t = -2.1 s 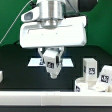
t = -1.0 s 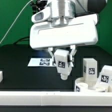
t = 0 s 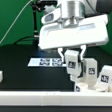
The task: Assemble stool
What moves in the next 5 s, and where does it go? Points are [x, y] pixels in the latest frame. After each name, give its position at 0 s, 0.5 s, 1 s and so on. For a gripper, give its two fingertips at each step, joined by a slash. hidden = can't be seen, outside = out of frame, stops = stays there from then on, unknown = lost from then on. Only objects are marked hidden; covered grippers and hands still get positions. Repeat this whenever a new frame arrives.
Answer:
white stool leg: [73, 65] [77, 65] [81, 66] [83, 68] [82, 70] [81, 72] [81, 73] [81, 73] [80, 73] stops
gripper: [67, 63]/[78, 62] [75, 64]/[86, 62] [76, 64]/[87, 63] [78, 66]/[89, 65] [75, 69]/[87, 68] [76, 71]/[87, 70] [76, 72]/[87, 71] [76, 71]/[87, 71] [72, 71]/[91, 69] [67, 63]/[90, 60] [64, 61]/[88, 58]

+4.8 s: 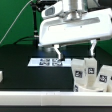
gripper: [64, 60]/[88, 58] [64, 62]/[88, 60] [65, 61]/[87, 58] [64, 61]/[87, 58] [66, 64]/[88, 59] [70, 65]/[88, 59] [74, 67]/[86, 60] [76, 70]/[84, 63] [78, 70]/[82, 66] [76, 70]/[83, 66] [74, 69]/[84, 67]

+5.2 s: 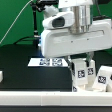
white stool leg: [79, 73] [82, 74] [82, 74] [83, 74] [84, 74] [85, 74] [86, 75] [87, 75] stops
white stool leg: [89, 72] [91, 72] [92, 72] [92, 72] [92, 72] [91, 72] [89, 71] [88, 71] stops
white stool leg: [102, 79] [104, 80] [104, 80] [104, 80] [104, 80] [105, 79] [105, 78] stops
round white stool seat: [89, 88] [91, 88] [92, 88] [92, 88] [92, 88] [92, 87] [91, 87] stops
gripper: [73, 69]/[85, 67] [76, 69]/[88, 68] [77, 68]/[87, 69] [78, 67]/[85, 69] [84, 67]/[86, 70] [86, 67]/[84, 70] [89, 68]/[84, 71] [92, 67]/[83, 72] [96, 56]/[86, 61] [93, 58]/[89, 62] [88, 59]/[95, 62]

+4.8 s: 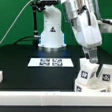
white stool leg: [88, 71] [88, 71] [88, 71] [88, 71] [88, 71] [88, 71] [88, 71] [88, 71] [88, 71] [86, 70] [81, 70]
white stool leg: [105, 78] [105, 78] [105, 78] [105, 78] [105, 78] [105, 78] [105, 78] [105, 78] [105, 78] [105, 77] [103, 73]
gripper: [89, 59]/[94, 62] [86, 60]/[98, 61] [82, 61]/[103, 60] [78, 63]/[101, 60] [79, 63]/[100, 60] [79, 64]/[97, 60] [79, 68]/[93, 63] [81, 68]/[88, 66] [81, 68]/[89, 66] [79, 68]/[90, 66] [82, 66]/[93, 66]

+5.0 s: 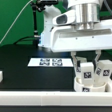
white stool leg: [87, 75] [93, 75] [95, 75] stops
white stool leg: [81, 70] [79, 72] stops
white stool leg: [103, 73] [98, 71] [95, 70] [94, 70] [93, 70] stops
gripper: [82, 66]/[93, 66] [90, 66]/[100, 66] [94, 66]/[102, 66] [97, 65]/[100, 66] [100, 65]/[100, 67] [102, 64]/[99, 67] [102, 56]/[102, 58] [96, 57]/[109, 58] [92, 58]/[111, 56] [89, 58]/outside [90, 59]/[110, 56]

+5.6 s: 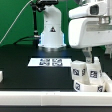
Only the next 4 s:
white stool leg: [93, 70] [93, 70] [93, 70] [93, 70] [94, 70] [95, 70] [94, 70] [96, 70] [99, 71]
gripper: [92, 63]/[106, 59] [90, 69]/[102, 65] [92, 68]/[100, 66] [93, 68]/[100, 66] [91, 68]/[102, 67] [90, 67]/[102, 67] [92, 67]/[102, 67] [93, 67]/[101, 68] [94, 67]/[97, 68]

